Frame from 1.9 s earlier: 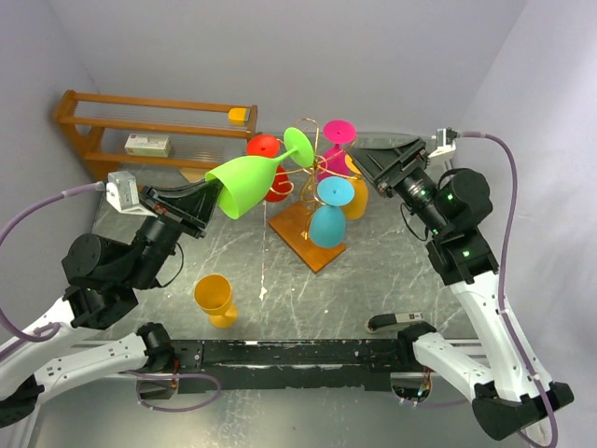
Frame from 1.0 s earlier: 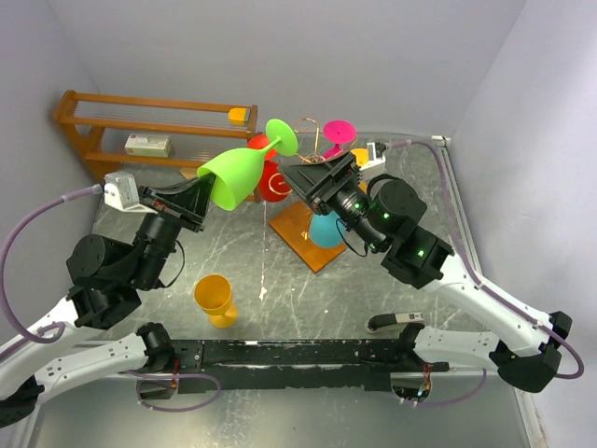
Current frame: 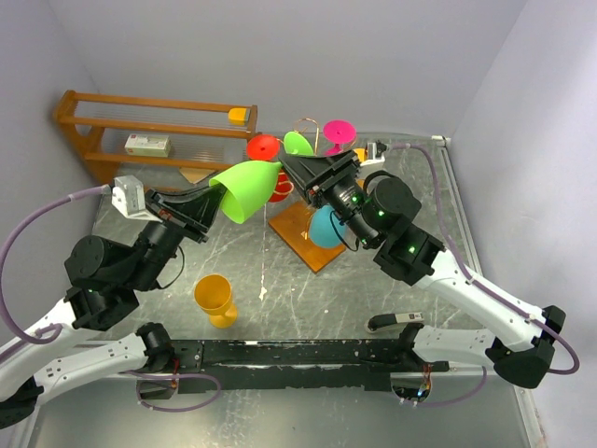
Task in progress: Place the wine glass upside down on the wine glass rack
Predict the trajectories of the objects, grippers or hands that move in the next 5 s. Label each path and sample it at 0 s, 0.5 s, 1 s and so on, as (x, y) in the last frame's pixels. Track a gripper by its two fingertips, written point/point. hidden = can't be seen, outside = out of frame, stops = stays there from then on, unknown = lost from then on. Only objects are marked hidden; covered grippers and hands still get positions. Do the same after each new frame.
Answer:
green plastic wine glass: (256, 180) (259, 185) (279, 189) (290, 216) (292, 238) (292, 258) (289, 263) (289, 265) (289, 261) (284, 247) (276, 245)
robot's left gripper: (227, 183)/(227, 183) (232, 188)/(232, 188) (221, 198)/(238, 207) (205, 204)/(219, 208) (231, 222)/(239, 220) (260, 225)/(266, 218) (273, 235)/(279, 228) (276, 233)/(278, 229) (280, 232)/(280, 231) (274, 231)/(274, 231) (267, 231)/(267, 231)
robot's right gripper: (283, 155)/(283, 161) (283, 157)/(283, 158) (299, 161)/(299, 162) (309, 184)/(311, 184) (293, 222)/(295, 220) (289, 235)/(290, 233) (284, 240)/(285, 238) (283, 243)/(284, 241) (280, 244)/(281, 242) (284, 250)/(289, 237) (300, 263)/(307, 247)

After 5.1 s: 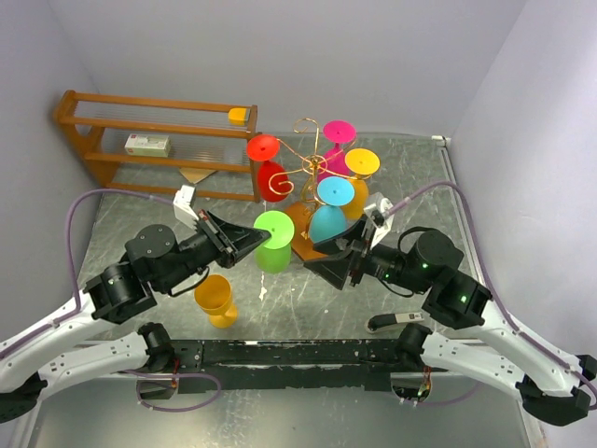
green plastic wine glass: (273, 245) (281, 223) (287, 210) (291, 204) (291, 198) (283, 190) (278, 189) (273, 193) (275, 201) (279, 206) (282, 209)
robot's left gripper: (269, 232)/(269, 232) (284, 211)/(284, 211) (291, 196)/(291, 196) (291, 184)/(291, 184) (290, 180)/(290, 180) (283, 171)/(283, 171) (276, 171)/(276, 171) (271, 176)/(271, 176) (270, 186)/(270, 186) (280, 191)/(280, 191) (281, 195)/(283, 190)
robot's right gripper: (305, 261)/(312, 246) (316, 261)/(326, 248) (324, 260)/(334, 248) (329, 257)/(339, 246) (333, 254)/(343, 244) stops

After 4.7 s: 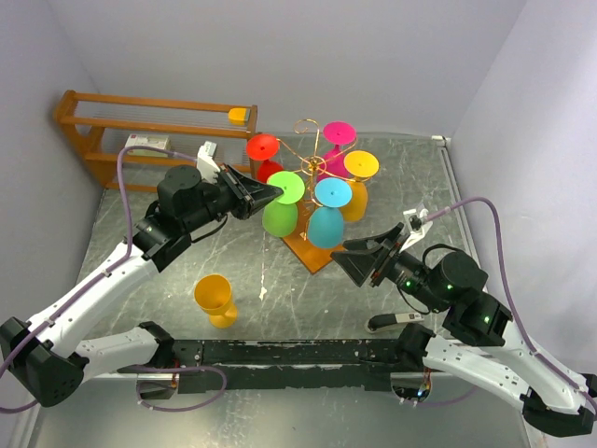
orange plastic wine glass: (216, 301) (216, 301) (216, 301) (216, 301) (216, 301) (216, 301) (213, 299) (208, 295) (228, 268) (260, 236) (262, 193)
robot's left gripper: (281, 191)/(281, 191) (281, 200)/(285, 192) (279, 214)/(287, 202) (241, 236)/(256, 233) (212, 275)/(226, 274) (223, 286)/(236, 285) (227, 286)/(237, 285) (221, 287)/(225, 287) (224, 270)/(224, 270) (245, 247)/(245, 247) (238, 205)/(238, 205)
robot's right gripper: (332, 251)/(343, 241) (333, 252)/(344, 242) (332, 252)/(344, 242) (324, 249)/(336, 239) (310, 242)/(323, 233) (315, 238)/(328, 230) (318, 240)/(332, 232) (320, 241)/(333, 233) (321, 241)/(334, 233) (321, 236)/(334, 227) (332, 217)/(337, 208)

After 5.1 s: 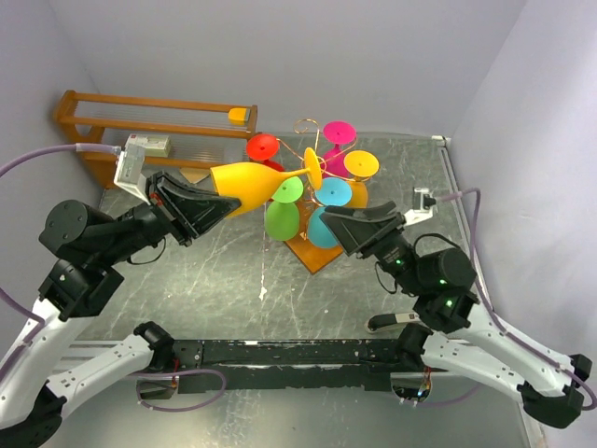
orange plastic wine glass: (261, 183) (257, 174) (256, 171) (260, 175) (262, 180) (258, 189) (257, 207) (260, 245) (262, 262) stops
robot's left gripper: (240, 198)/(240, 198) (238, 188)/(238, 188) (237, 187)/(237, 187) (241, 191)/(241, 191) (244, 203)/(244, 203) (241, 210)/(243, 215) (219, 209)/(228, 231) (212, 205)/(222, 220) (242, 221)/(247, 223) (255, 237)/(256, 234) (253, 242)/(255, 239)
robot's right gripper: (323, 212)/(327, 206) (282, 214)/(281, 211) (283, 174)/(281, 180) (285, 166)/(285, 175) (285, 165)/(285, 169) (282, 167)/(282, 168) (286, 178)/(286, 179) (269, 220)/(271, 218) (263, 242)/(264, 240) (257, 244)/(259, 242) (253, 250)/(255, 247)

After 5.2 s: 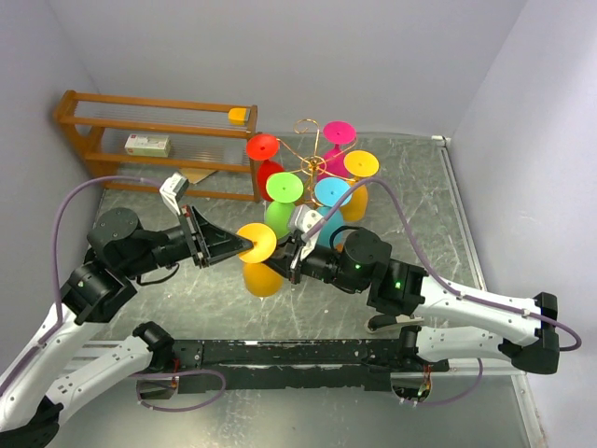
orange plastic wine glass: (261, 265) (222, 230) (201, 174) (260, 117) (281, 92) (286, 105) (289, 123) (293, 138) (299, 143) (305, 139) (307, 135)
robot's left gripper: (251, 241)/(251, 241) (227, 226)/(227, 226) (202, 169)/(202, 169) (267, 117)/(267, 117) (291, 94)/(291, 94) (294, 104)/(294, 104) (296, 121)/(296, 121) (298, 133)/(298, 133) (305, 133)/(305, 133) (313, 128)/(313, 128) (315, 122)/(315, 122)
robot's right gripper: (253, 252)/(254, 249) (263, 267)/(275, 239) (289, 265)/(299, 236) (294, 283)/(299, 251) (296, 292)/(298, 260) (288, 299)/(289, 268) stops

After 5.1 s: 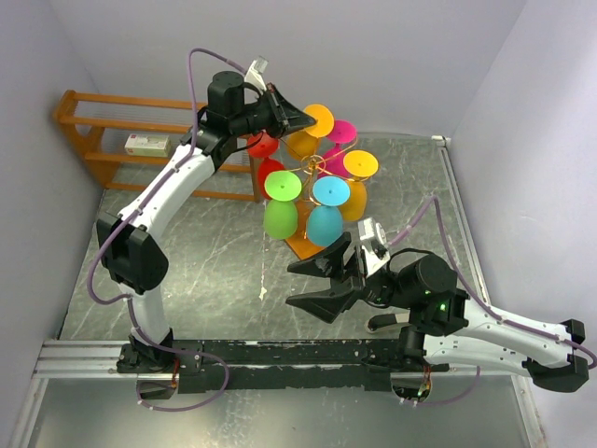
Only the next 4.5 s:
orange plastic wine glass: (307, 134) (302, 139) (303, 137) (300, 133) (294, 137) (294, 145) (299, 152) stops
robot's left gripper: (314, 122)/(314, 122) (310, 125)/(310, 125) (312, 124)/(312, 124) (309, 118)/(309, 118) (300, 120)/(300, 120) (292, 124)/(295, 122) (282, 120)/(291, 115) (249, 100)/(266, 95) (198, 172)/(223, 174) (158, 208)/(188, 210)
robot's right gripper: (288, 298)/(289, 267) (290, 296)/(291, 266) (290, 296)/(291, 266) (290, 297)/(291, 267) (286, 297)/(287, 267) (290, 294)/(292, 264) (291, 292)/(293, 262) (296, 265)/(308, 245) (346, 240)/(366, 236) (377, 230)/(411, 241)

